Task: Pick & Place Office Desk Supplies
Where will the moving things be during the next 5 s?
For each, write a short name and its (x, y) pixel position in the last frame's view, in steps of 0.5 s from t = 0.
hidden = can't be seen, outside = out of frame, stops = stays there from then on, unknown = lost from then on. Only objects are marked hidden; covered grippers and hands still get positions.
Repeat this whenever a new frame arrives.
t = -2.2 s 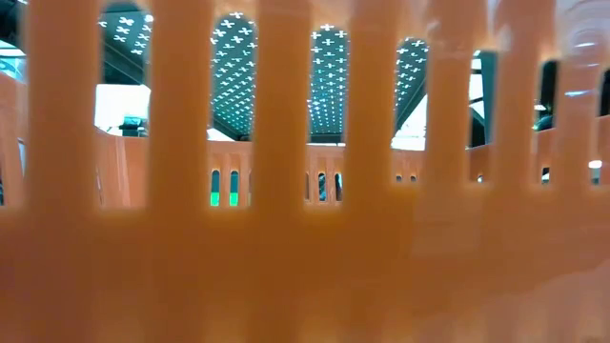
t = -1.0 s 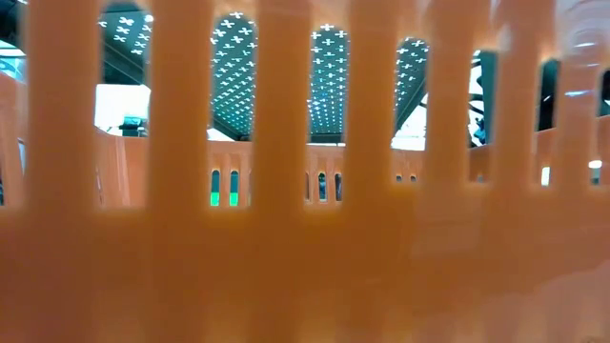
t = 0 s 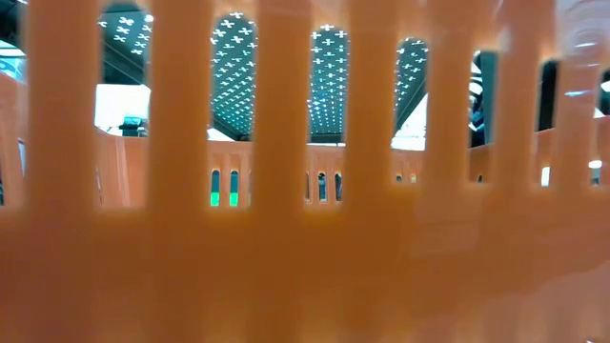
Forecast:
small yellow-green item: hidden (417, 146) (413, 128) hidden hidden hidden hidden hidden hidden hidden hidden

